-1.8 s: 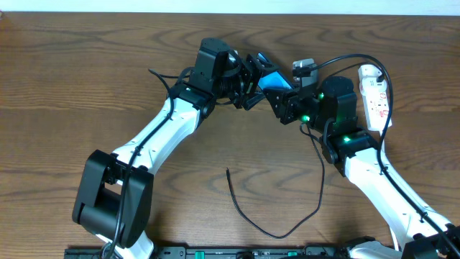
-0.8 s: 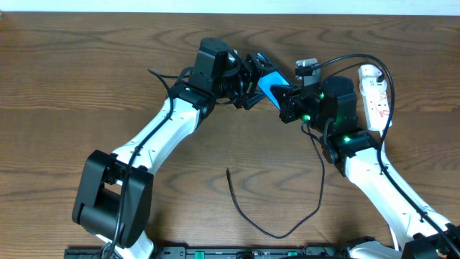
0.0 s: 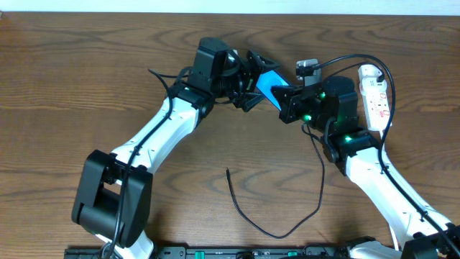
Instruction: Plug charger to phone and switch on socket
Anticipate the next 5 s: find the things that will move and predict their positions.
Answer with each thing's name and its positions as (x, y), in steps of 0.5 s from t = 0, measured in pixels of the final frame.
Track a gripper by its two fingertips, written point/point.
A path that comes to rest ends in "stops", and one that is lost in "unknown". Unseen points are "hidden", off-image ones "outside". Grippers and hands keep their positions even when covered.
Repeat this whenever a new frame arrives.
blue-screen smartphone: (274, 82) (289, 77) (292, 71) (280, 70) (265, 69) (251, 69) (249, 69) (248, 70) (248, 71) stops
robot's left gripper: (264, 92)/(276, 65) (247, 77)/(254, 48) (239, 74)/(245, 44) (239, 71)/(245, 42) (240, 70)/(247, 41) (243, 71)/(249, 42) (243, 71)/(249, 42) (244, 67)/(248, 46) (244, 64)/(247, 49) (245, 63)/(247, 51) (245, 60)/(246, 53)
robot's right gripper: (274, 88)/(274, 88) (293, 82)/(293, 82) (294, 75)/(294, 75) (282, 72)/(282, 72) (265, 71)/(265, 71) (254, 73)/(254, 73) (250, 75)/(250, 75) (250, 75)/(250, 75) (247, 76)/(247, 76) stops

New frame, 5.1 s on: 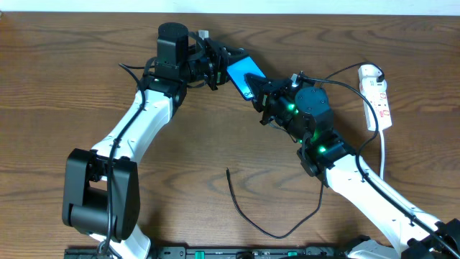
blue-screen smartphone: (246, 74) (247, 74) (247, 74) (225, 70) (188, 63) (160, 69) (144, 72) (138, 73) stops
robot's left gripper: (245, 60)/(246, 54) (246, 57)/(246, 56) (246, 58)/(246, 56) (232, 52)/(232, 51) (184, 44)/(184, 43) (147, 46)/(147, 46) (137, 49)/(137, 49) stops
robot's right gripper: (246, 77)/(246, 77) (246, 77)/(246, 77) (247, 67)/(244, 85) (248, 61)/(244, 92) (247, 67)/(247, 96) (237, 75)/(256, 93) (237, 103)/(270, 110) (224, 135)/(256, 136) (220, 167)/(250, 164) (215, 178)/(246, 174) (224, 182)/(242, 180)

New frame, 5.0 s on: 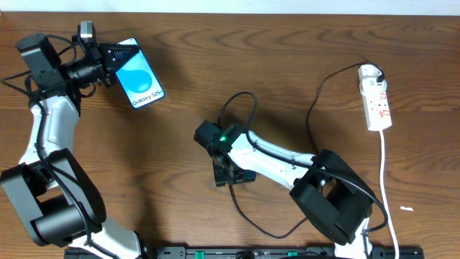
blue-screen smartphone: (138, 73) (138, 73) (138, 73) (138, 73) (138, 73) (138, 73) (138, 72) (140, 66) (142, 59) (142, 56) (142, 55)
black charging cable: (323, 176) (323, 176) (323, 176) (323, 176) (321, 174) (318, 172) (314, 169) (304, 162) (295, 155) (290, 152) (289, 150)
robot's left gripper: (137, 50)/(137, 49) (137, 50)/(137, 49) (137, 50)/(137, 49) (137, 50)/(137, 49) (137, 50)/(137, 49) (137, 50)/(137, 49) (137, 49)/(137, 49) (137, 49)/(137, 48) (138, 40)/(138, 40) (139, 30)/(138, 29) (138, 30)/(138, 29)
robot's right gripper: (224, 182)/(242, 180) (230, 181)/(236, 181) (229, 180)/(235, 180) (229, 179)/(234, 179) (232, 179)/(232, 179) (231, 176)/(231, 176) (202, 146)/(202, 146) (190, 137)/(190, 137) (182, 123)/(182, 123) (180, 121)/(180, 121) (177, 116)/(177, 116)

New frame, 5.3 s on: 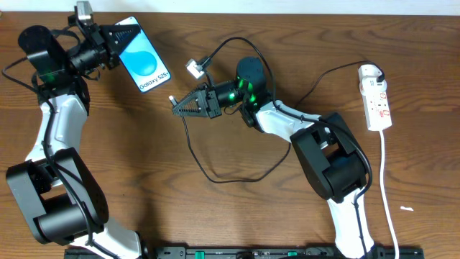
blue-screen smartphone: (142, 55) (141, 54) (141, 53) (143, 52) (148, 53) stops
robot's left gripper: (138, 28)/(138, 28) (137, 26)/(137, 25) (137, 26)/(136, 25) (140, 26)/(140, 25) (146, 27)/(146, 27) (146, 27)/(146, 27) (146, 27)/(146, 27) (147, 28)/(147, 28) stops

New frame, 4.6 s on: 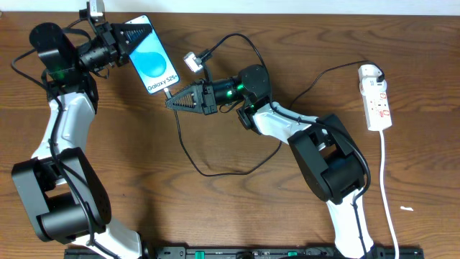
blue-screen smartphone: (152, 55) (152, 55) (152, 56) (152, 58) (152, 56) (152, 55) (148, 56) (137, 59) (129, 62) stops
black charging cable: (280, 146) (280, 146) (280, 147) (280, 147) (279, 147) (278, 147) (276, 147) (271, 146) (267, 146) stops
robot's left gripper: (150, 28)/(150, 28) (150, 28)/(150, 28) (151, 30)/(151, 30) (152, 31)/(152, 31) (151, 30)/(151, 29) (151, 29)/(151, 29) (157, 33)/(157, 32) (145, 33)/(145, 32) (126, 36)/(126, 35) stops
robot's right gripper: (168, 105)/(168, 105) (169, 105)/(169, 105) (169, 106)/(169, 106) (169, 106)/(169, 106) (168, 104)/(168, 104) (168, 103)/(168, 103) (167, 97)/(167, 96) (168, 99)/(166, 94) (173, 96)/(176, 97) (180, 100)/(191, 105) (195, 96)/(216, 101)

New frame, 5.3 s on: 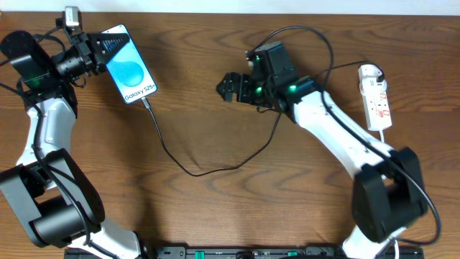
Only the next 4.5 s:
blue-screen smartphone: (128, 63) (136, 79) (144, 95) (153, 119) (151, 132) (149, 141) (148, 143) (147, 144) stops
black charging cable: (267, 146) (271, 150) (276, 154) (284, 163) (286, 165) stops
robot's left gripper: (127, 38)/(127, 37) (130, 44)/(130, 44) (141, 73)/(141, 72) (147, 102)/(147, 102) (143, 123)/(143, 122) (140, 129)/(141, 128) (140, 130)/(141, 129) (138, 132)/(140, 128) (137, 132)/(141, 125) (136, 134)/(142, 122)
robot's right gripper: (219, 88)/(247, 93) (243, 78)/(276, 84) (250, 76)/(285, 82) stops

